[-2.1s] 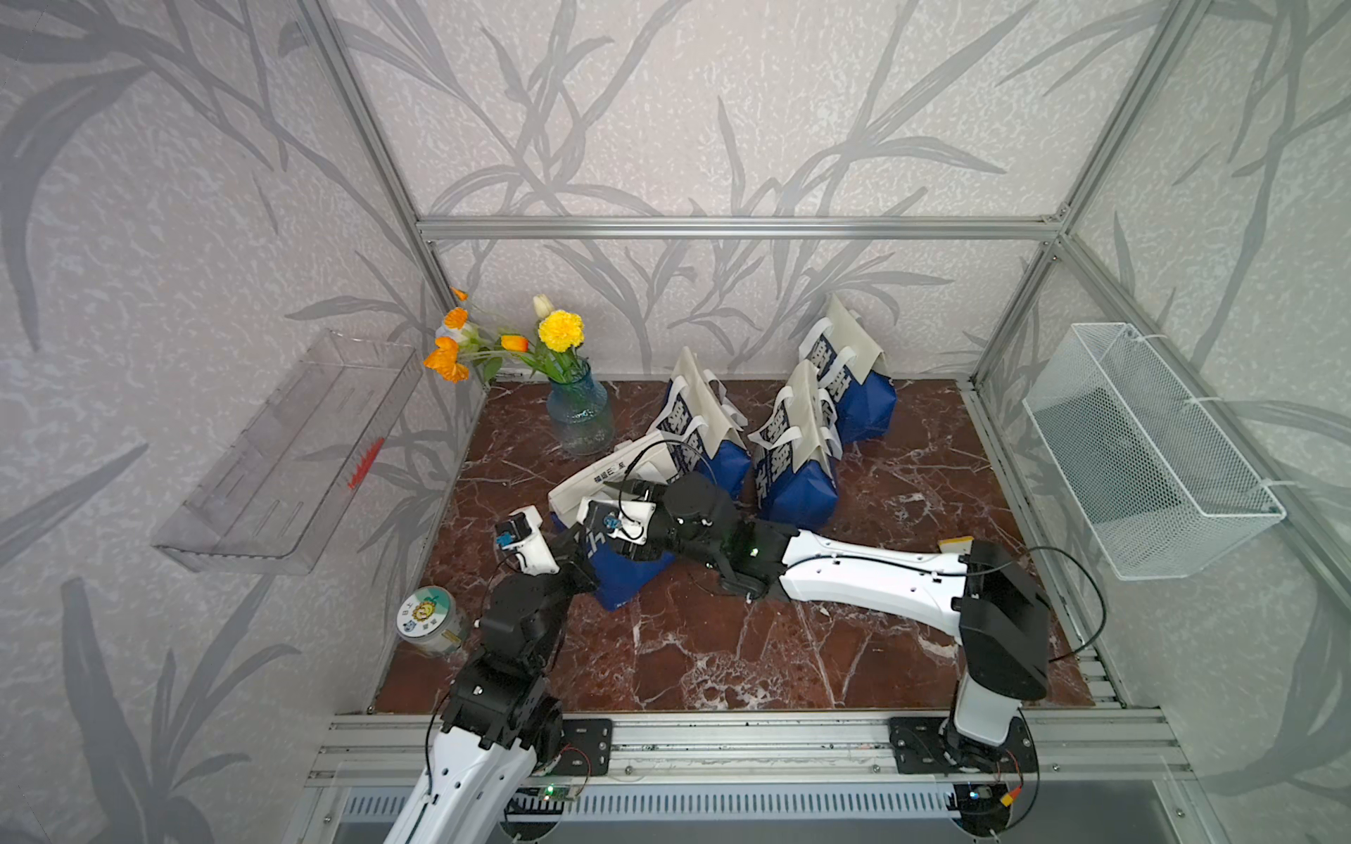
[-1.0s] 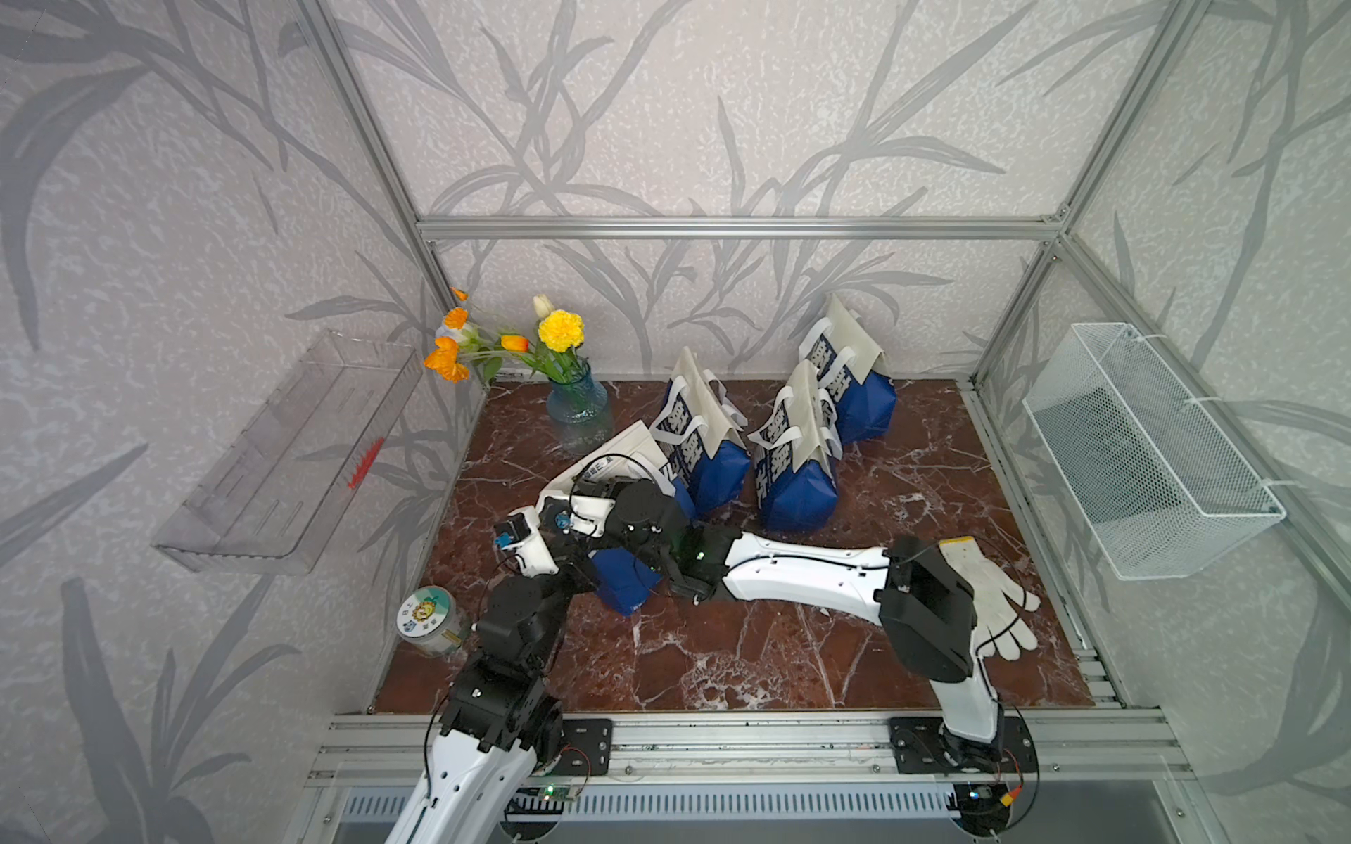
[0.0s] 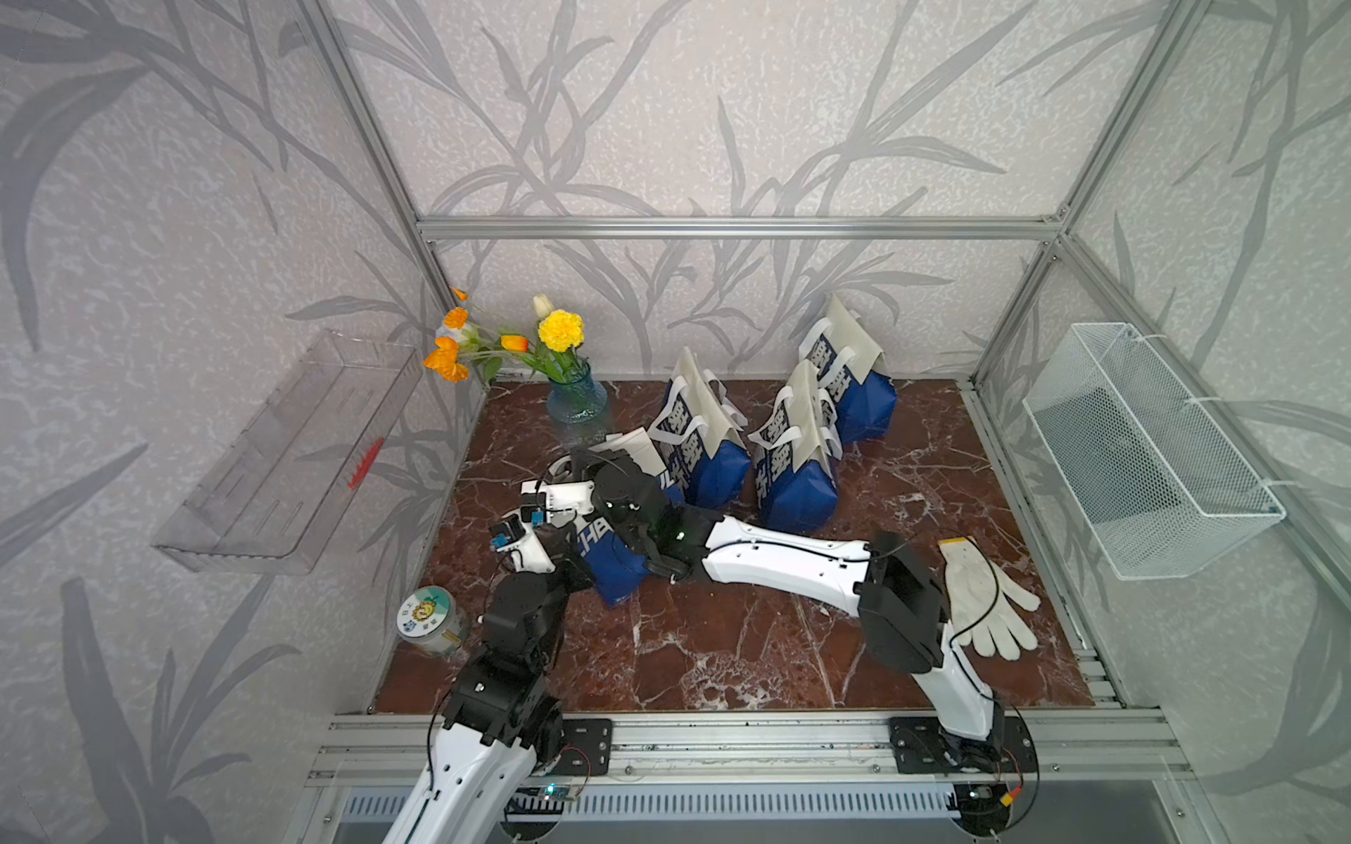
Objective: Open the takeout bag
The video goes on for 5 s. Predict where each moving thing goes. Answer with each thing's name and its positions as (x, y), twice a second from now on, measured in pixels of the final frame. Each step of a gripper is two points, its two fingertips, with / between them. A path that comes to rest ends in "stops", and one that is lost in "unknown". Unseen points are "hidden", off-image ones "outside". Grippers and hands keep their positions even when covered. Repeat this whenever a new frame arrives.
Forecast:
robot's right gripper: (576, 448)/(576, 448) (567, 440)/(567, 440) (578, 427)/(578, 427) (585, 454)/(585, 454) (587, 484)/(592, 473) (596, 476)/(606, 457) (602, 476)/(615, 454) (602, 456)/(602, 456) (604, 402)/(604, 402) (607, 500)/(626, 455) (590, 489)/(601, 462)

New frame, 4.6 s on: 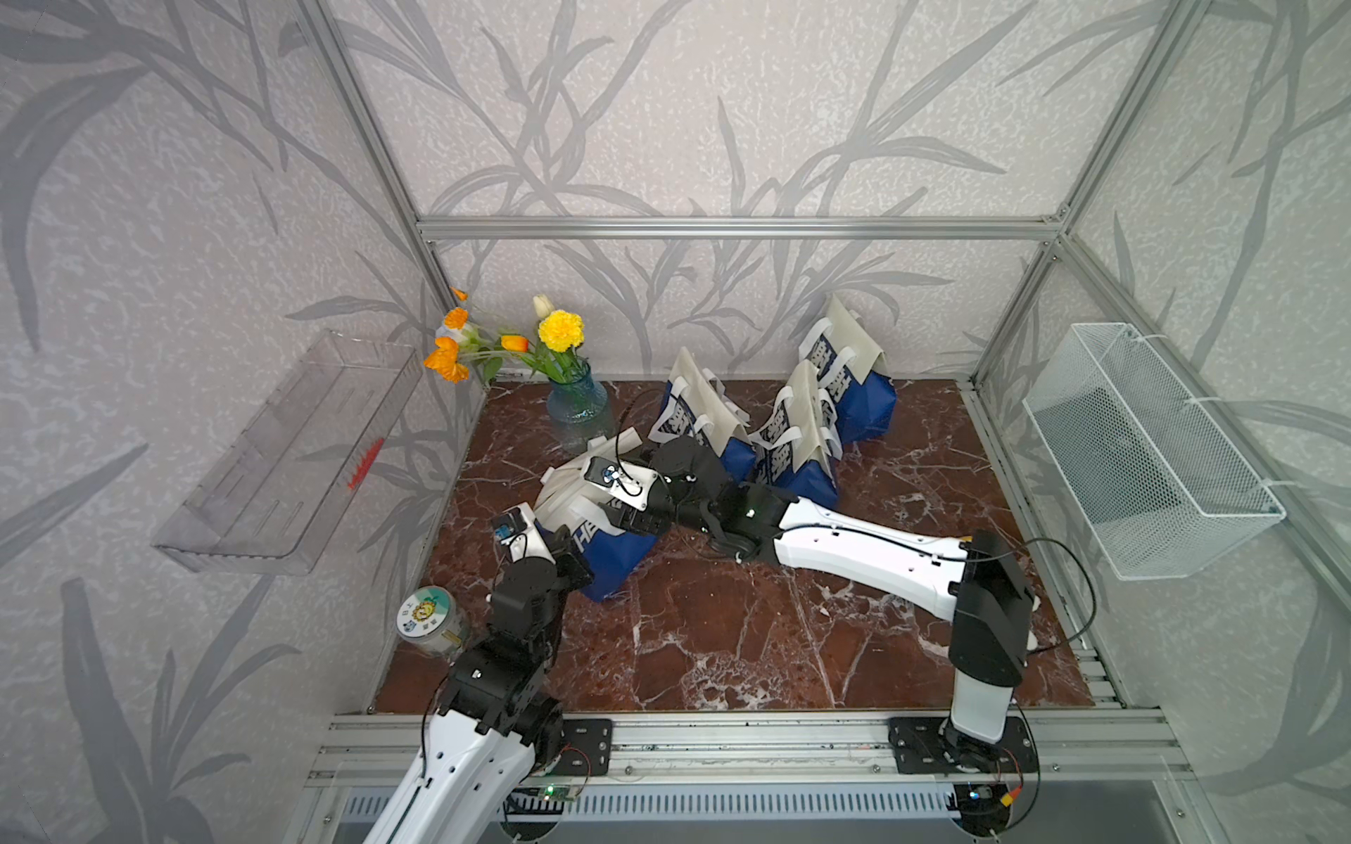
robot's right gripper: (602, 500)/(619, 458) (592, 490)/(600, 468) (583, 473)/(588, 463) (577, 451)/(577, 451) (567, 426)/(567, 426) (560, 423)/(560, 423) (619, 460)/(635, 433) (610, 476)/(628, 448) (592, 468)/(604, 450) (595, 445)/(595, 445) (575, 441)/(575, 441)

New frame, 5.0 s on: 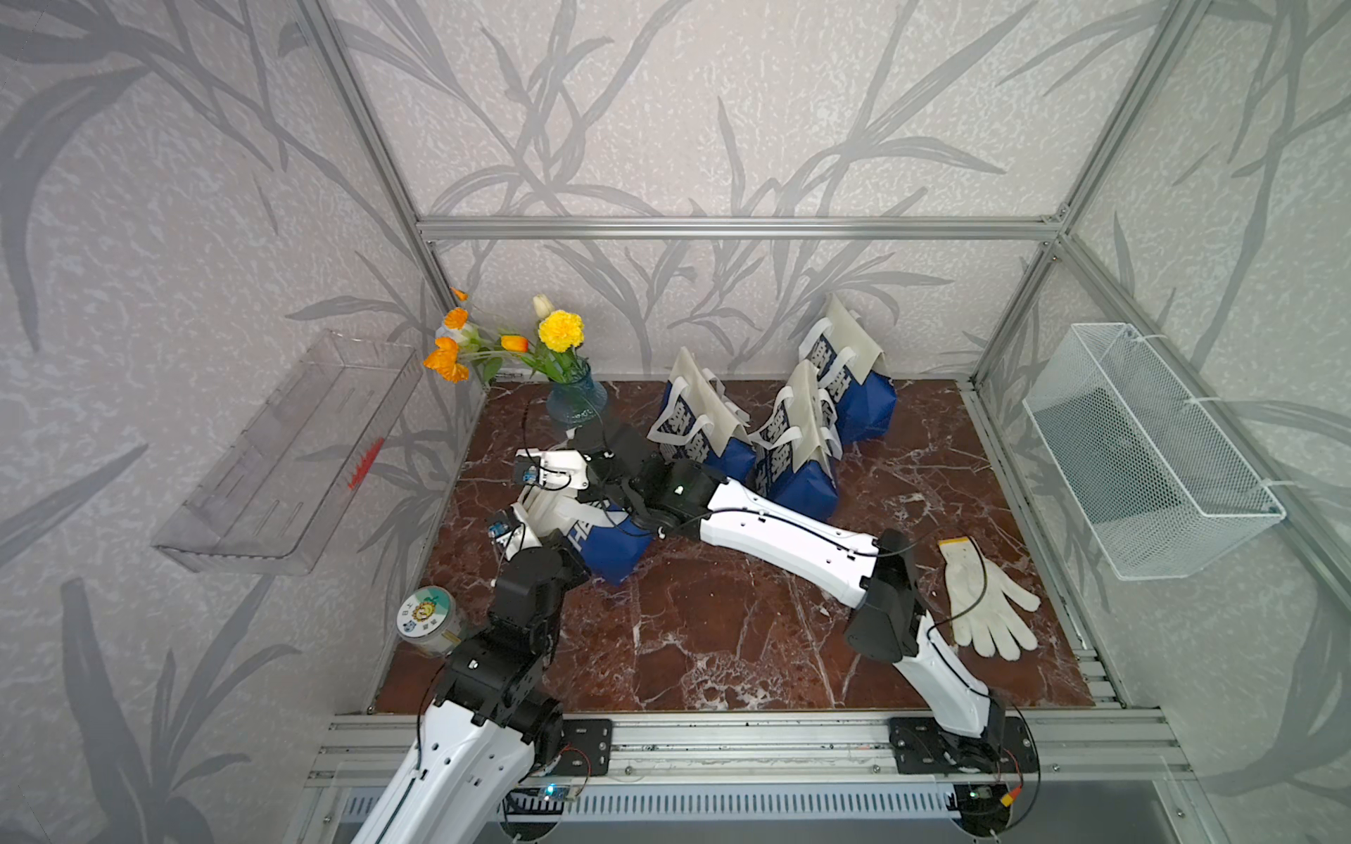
blue and cream takeout bag: (595, 506) (601, 492) (600, 480) (574, 454) stops
robot's left gripper: (561, 534)/(561, 534) (559, 542)/(559, 542) (555, 536)/(555, 536) (561, 490)/(561, 490) (537, 489)/(591, 468) (584, 501)/(636, 498) (661, 453)/(709, 459) (677, 456)/(721, 463) (684, 442)/(726, 450) (602, 443)/(649, 437) (626, 483)/(673, 488)
robot's right gripper: (574, 439)/(574, 439) (570, 402)/(570, 402) (601, 430)/(619, 391) (713, 448)/(743, 412) (735, 467)/(764, 443) (742, 471)/(771, 449) (774, 473)/(803, 451) stops

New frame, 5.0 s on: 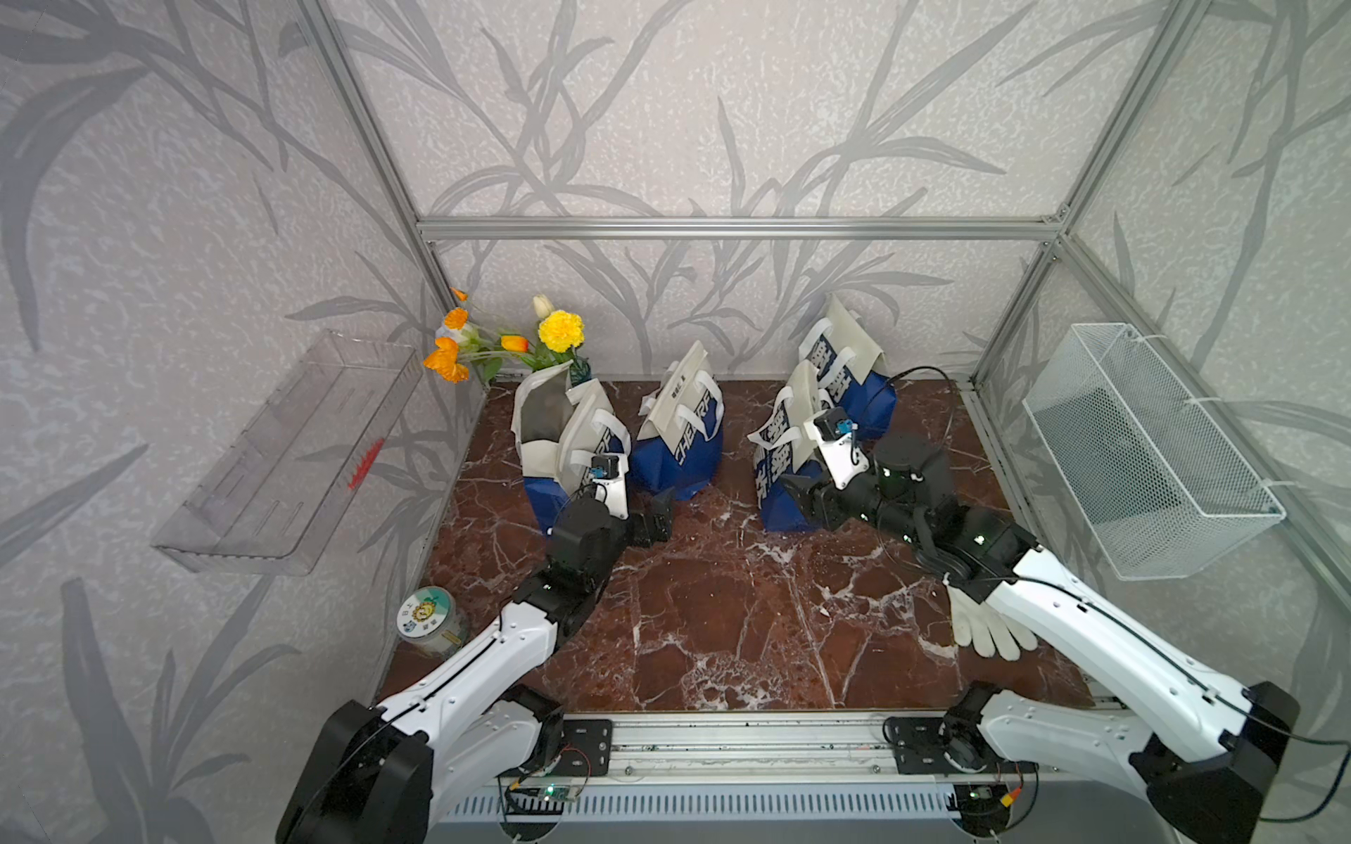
blue and cream takeout bag: (680, 426) (682, 426) (682, 422) (690, 418) (692, 500) stops
robot's left gripper: (625, 484)/(672, 489) (652, 452)/(688, 457) (671, 427)/(686, 427) (675, 428)/(675, 428) (669, 507)/(669, 507) stops
robot's right gripper: (781, 477)/(813, 453) (782, 472)/(813, 448) (785, 471)/(817, 446) (786, 475)/(814, 445) (693, 521)/(706, 485) (656, 511)/(666, 483) (641, 508)/(650, 483) (650, 515)/(663, 484) (651, 508)/(659, 487) (636, 481)/(636, 481) (669, 443)/(669, 443)

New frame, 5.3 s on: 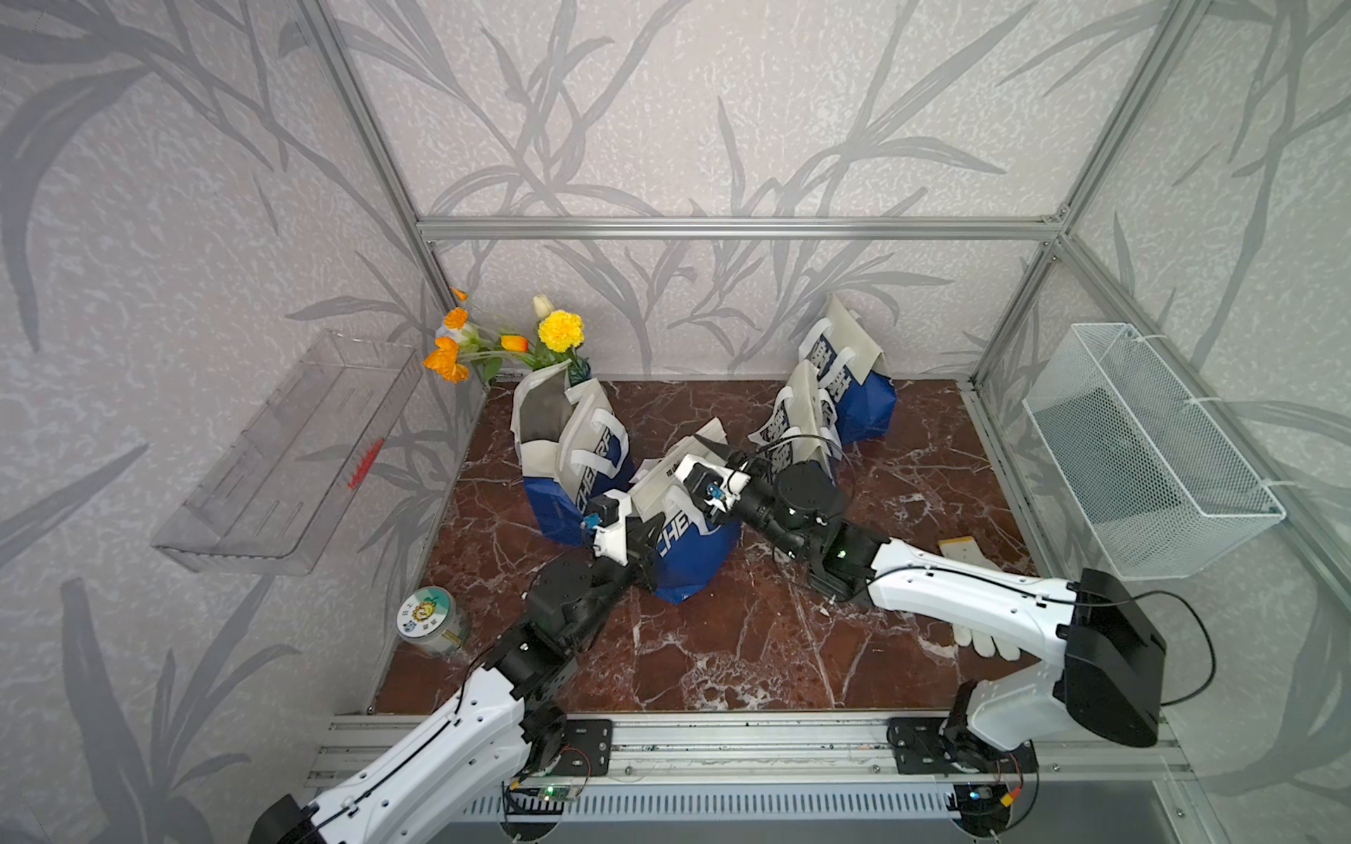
robot's right gripper: (676, 465)/(693, 439) (664, 509)/(674, 486) (647, 522)/(655, 500) (650, 501)/(653, 494) (644, 480)/(644, 480) (650, 466)/(650, 466) (661, 462)/(661, 461) (678, 502)/(695, 470) (658, 507)/(673, 476) (645, 502)/(657, 476) (637, 483)/(645, 468)

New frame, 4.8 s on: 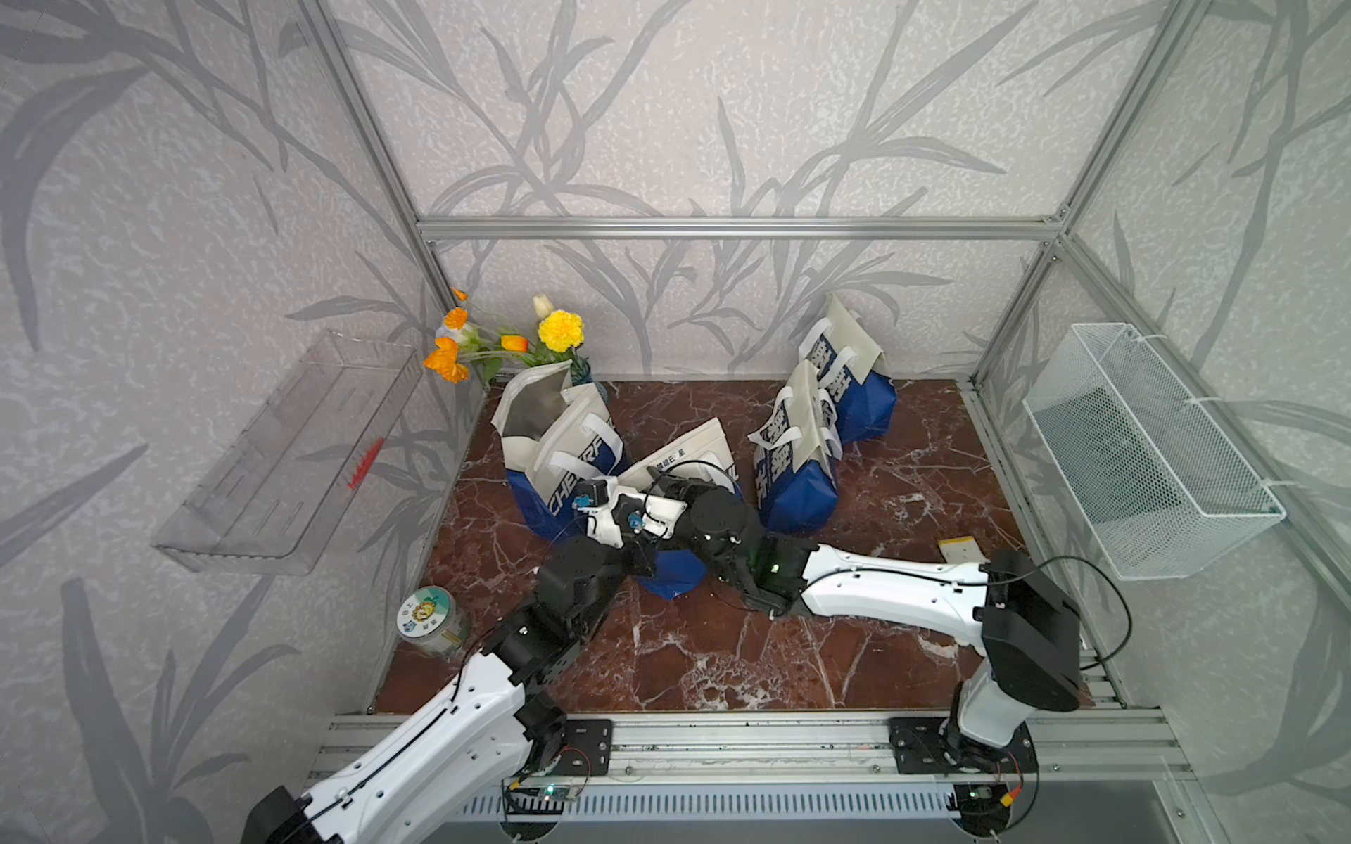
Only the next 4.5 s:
robot's right gripper: (639, 490)/(649, 471) (633, 466)/(638, 457) (642, 439)/(642, 439) (661, 437)/(661, 437) (683, 430)/(683, 430) (701, 459)/(702, 458) (689, 482)/(703, 462) (674, 481)/(687, 462) (667, 449)/(667, 449) (673, 419)/(673, 419)

